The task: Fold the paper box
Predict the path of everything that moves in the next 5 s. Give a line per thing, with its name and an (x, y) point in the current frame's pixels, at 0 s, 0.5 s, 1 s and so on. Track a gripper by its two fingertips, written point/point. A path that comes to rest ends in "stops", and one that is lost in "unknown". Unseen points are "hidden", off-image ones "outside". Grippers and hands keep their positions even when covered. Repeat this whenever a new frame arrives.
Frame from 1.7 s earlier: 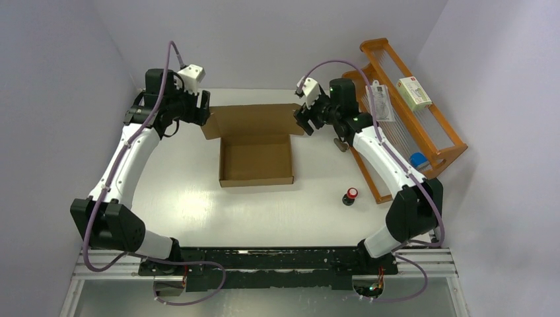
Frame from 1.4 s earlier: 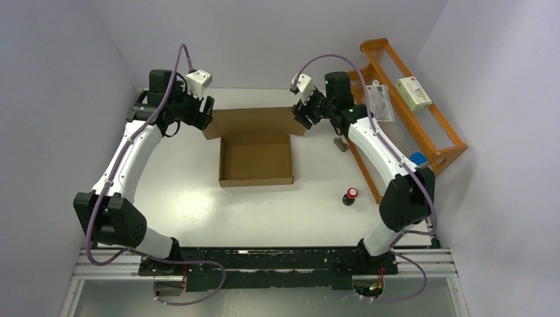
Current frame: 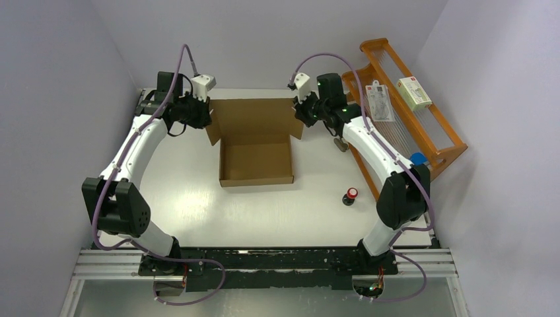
robot's left gripper: (211, 121)/(212, 122) (217, 123)/(217, 123) (219, 121)/(220, 121) (220, 121)/(220, 121) (202, 116)/(213, 116) (191, 132)/(207, 133) (197, 134)/(209, 136) (205, 132)/(214, 133) (203, 132)/(213, 134) (205, 133)/(214, 134) (210, 132)/(211, 132)
robot's right gripper: (296, 116)/(296, 115) (296, 118)/(296, 118) (293, 118)/(293, 118) (294, 120)/(294, 120) (296, 124)/(307, 123) (299, 134)/(312, 130) (299, 136)/(306, 133) (299, 133)/(305, 131) (302, 128)/(312, 123) (300, 129)/(302, 128) (299, 129)/(300, 129)

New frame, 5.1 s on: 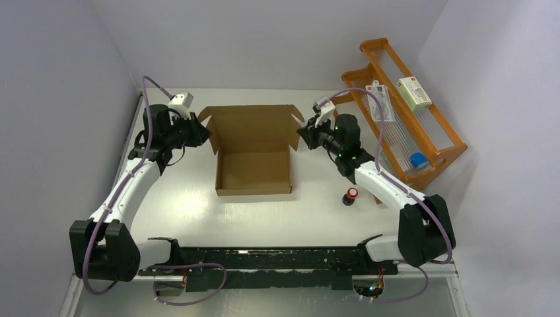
brown cardboard box: (253, 148) (255, 151) (258, 148) (261, 146) (263, 146) (263, 157) stops
robot's left gripper: (211, 133)/(212, 133) (217, 134)/(218, 134) (222, 131)/(223, 131) (227, 129)/(227, 129) (228, 134)/(229, 134) (226, 151)/(227, 151) (215, 166)/(226, 164) (202, 160)/(226, 157) (194, 122)/(222, 118) (207, 132)/(231, 131) (214, 151)/(234, 150)
robot's right gripper: (298, 130)/(298, 130) (297, 134)/(298, 134) (298, 124)/(298, 124) (299, 126)/(300, 126) (299, 132)/(300, 132) (300, 151)/(302, 151) (294, 161)/(309, 161) (293, 156)/(318, 154) (298, 130)/(325, 129) (292, 136)/(316, 134) (293, 154)/(315, 153)

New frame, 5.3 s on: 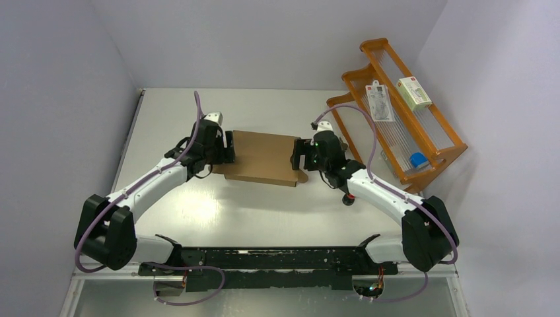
robot's left gripper: (215, 154)/(234, 154) (216, 168)/(233, 167) (218, 173)/(232, 171) (217, 175)/(232, 172) (200, 149)/(225, 147) (188, 152)/(214, 153) (177, 155)/(205, 156) (176, 156)/(203, 156) (175, 155)/(202, 155) (169, 145)/(197, 145) (166, 135)/(196, 136)
robot's right gripper: (292, 158)/(313, 157) (292, 170)/(309, 169) (291, 170)/(305, 170) (290, 171)/(305, 170) (273, 177)/(293, 165) (260, 208)/(270, 183) (256, 205)/(260, 183) (258, 192)/(259, 184) (262, 184)/(262, 184) (250, 169)/(250, 169) (260, 140)/(260, 140)

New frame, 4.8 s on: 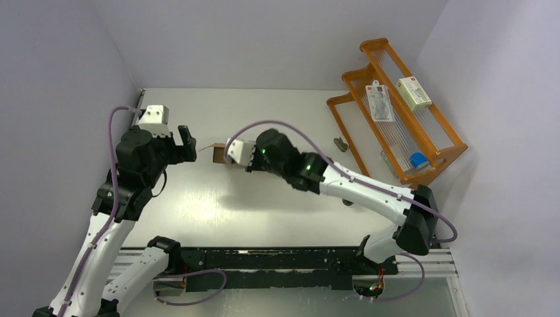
robot's left gripper: (164, 138)/(194, 138) (173, 134)/(202, 137) (185, 133)/(212, 139) (191, 124)/(216, 130) (196, 124)/(218, 131) (199, 122)/(219, 129) (208, 126)/(217, 130) (218, 129)/(220, 130) (211, 127)/(217, 130) (217, 130)/(220, 133) (212, 128)/(220, 135)
robot's right gripper: (256, 149)/(256, 149) (260, 138)/(260, 138) (258, 140)/(260, 130) (275, 133)/(288, 117) (300, 136)/(314, 128) (302, 136)/(308, 133) (304, 137)/(305, 136) stops

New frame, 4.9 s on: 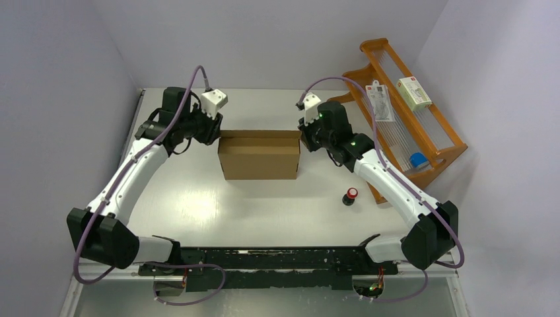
robot's left gripper: (213, 128)/(221, 134) (210, 135)/(216, 140) (212, 136)/(217, 141) (218, 139)/(218, 140) (221, 140)/(221, 141) (223, 142)/(224, 142) (226, 141)/(227, 141) stops

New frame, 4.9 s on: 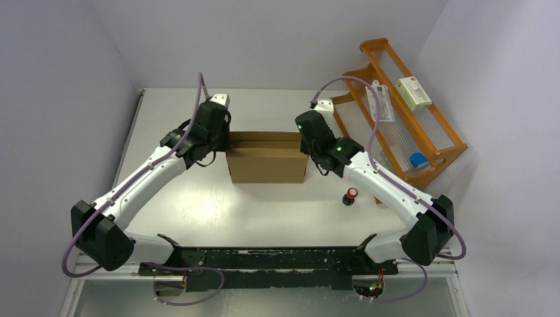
brown cardboard box: (267, 157) (267, 158) (267, 158) (267, 158) (267, 160) (265, 162) (264, 163) (264, 163) (264, 164) (263, 173) (262, 174)
robot's left gripper: (229, 141)/(229, 141) (228, 143)/(229, 143) (228, 143)/(229, 143) (228, 143)/(229, 143) (227, 145)/(228, 145) (221, 152)/(234, 151) (210, 146)/(234, 145) (210, 136)/(227, 131) (218, 144)/(230, 141) (218, 160)/(230, 157) (211, 158)/(229, 153)
robot's right gripper: (308, 140)/(308, 141) (307, 141)/(308, 141) (308, 141)/(308, 141) (307, 141)/(307, 141) (306, 142)/(307, 143) (296, 148)/(306, 148) (290, 141)/(315, 142) (298, 130)/(315, 134) (297, 139)/(309, 141) (297, 145)/(308, 148) (295, 145)/(312, 149)

